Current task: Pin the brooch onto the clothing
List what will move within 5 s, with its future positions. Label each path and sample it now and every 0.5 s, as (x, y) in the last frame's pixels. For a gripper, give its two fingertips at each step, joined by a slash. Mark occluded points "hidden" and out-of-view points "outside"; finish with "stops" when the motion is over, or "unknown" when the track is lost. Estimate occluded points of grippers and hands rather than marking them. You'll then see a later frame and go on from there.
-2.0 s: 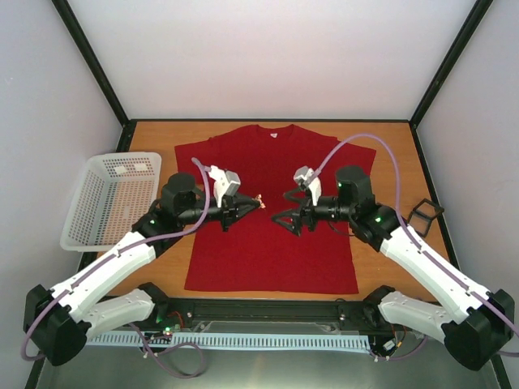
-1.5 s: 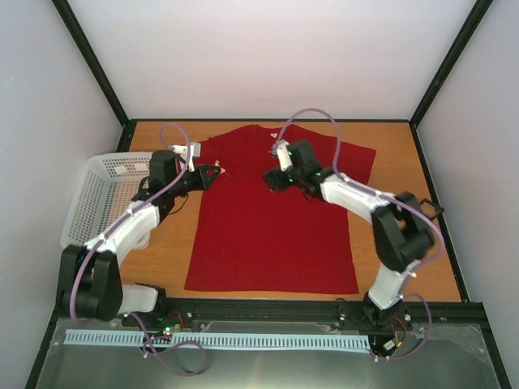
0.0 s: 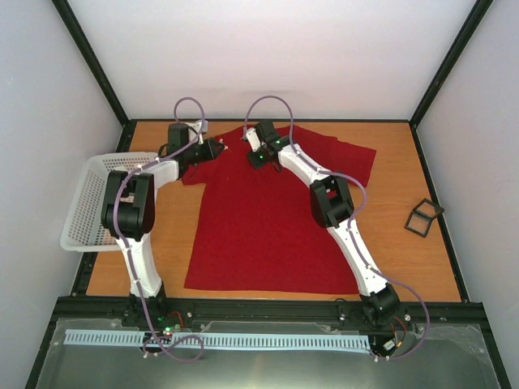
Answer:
small gold brooch: (224, 145) (229, 143) (234, 142) (238, 145) (240, 147) (242, 147) (243, 147) (244, 150) stops
robot's left gripper: (222, 146)/(222, 146) (228, 144)/(228, 144) (232, 143)/(232, 143) (236, 146)/(236, 146) (239, 149)/(239, 149) (239, 144)/(239, 144) (241, 151)/(241, 151) (242, 152)/(242, 152) (239, 151)/(239, 151) (240, 153)/(240, 153) (244, 154)/(244, 154)

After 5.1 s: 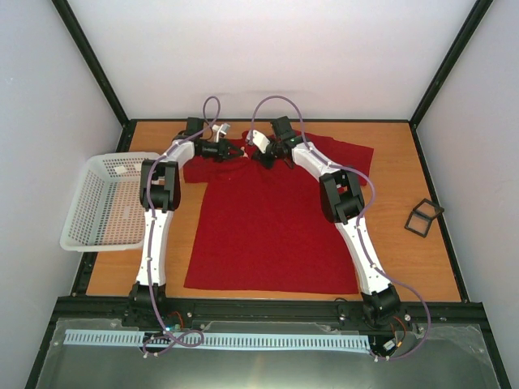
robot's right gripper: (252, 158)/(252, 158) (252, 155)/(252, 155) (252, 150)/(252, 150) (262, 162)/(268, 153) (258, 161)/(263, 148) (258, 167)/(260, 156) (255, 166)/(257, 158) (255, 164)/(256, 159) (254, 161)/(254, 161) (254, 161)/(254, 161) (259, 165)/(263, 156)

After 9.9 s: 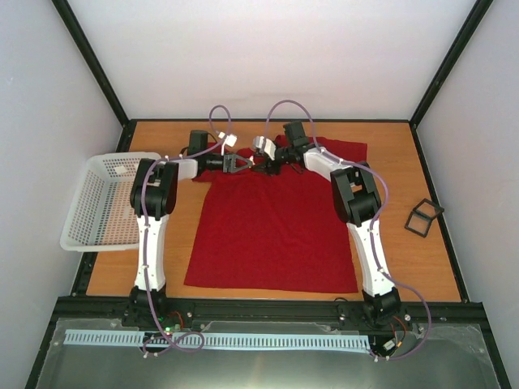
small gold brooch: (251, 161) (252, 162) (254, 163) (257, 167) (259, 170) (261, 172) (259, 176) stops
robot's left gripper: (253, 165)/(253, 165) (253, 167)/(253, 167) (254, 167)/(254, 167) (255, 170)/(256, 171) (252, 169)/(253, 170) (256, 169)/(258, 170) (252, 183)/(254, 183) (252, 170)/(255, 171) (256, 173)/(259, 173) (257, 177)/(260, 177) (257, 177)/(261, 178)
robot's right gripper: (250, 169)/(252, 157) (250, 171)/(251, 162) (251, 172)/(251, 161) (258, 180)/(259, 167) (259, 180)/(260, 167) (259, 181)/(261, 168) (266, 175)/(277, 160) (272, 178)/(286, 165) stops

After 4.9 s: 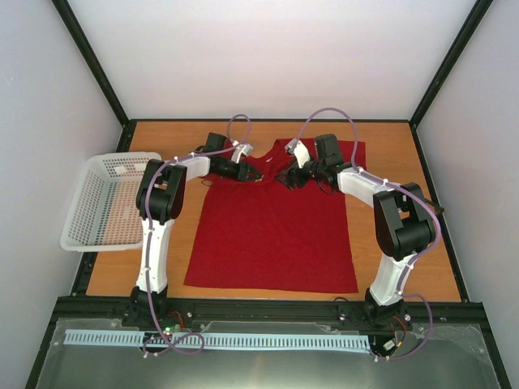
robot's left gripper: (258, 177)/(261, 177) (256, 176)/(261, 177) (258, 181)/(261, 181) (255, 176)/(261, 177) (258, 172)/(261, 172) (255, 174)/(261, 174) (260, 177)/(261, 177) (260, 178)/(260, 178) (253, 176)/(253, 176) stops
robot's right gripper: (275, 177)/(289, 165) (275, 178)/(288, 166) (275, 179)/(287, 168) (275, 180)/(287, 168) (276, 181)/(287, 170) (276, 181)/(286, 170) (276, 182)/(286, 171) (274, 188)/(282, 175) (267, 191)/(270, 180) (262, 190)/(264, 180) (257, 188)/(260, 179)

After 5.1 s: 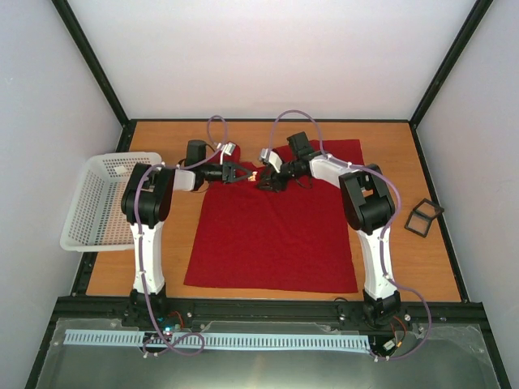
robot's right gripper: (256, 187)/(259, 178) (253, 187)/(257, 179) (251, 184)/(256, 176) (249, 188)/(256, 178) (248, 186)/(254, 178) (247, 183)/(253, 178) (246, 179)/(251, 176) (247, 176)/(252, 174) (248, 178)/(254, 179) stops

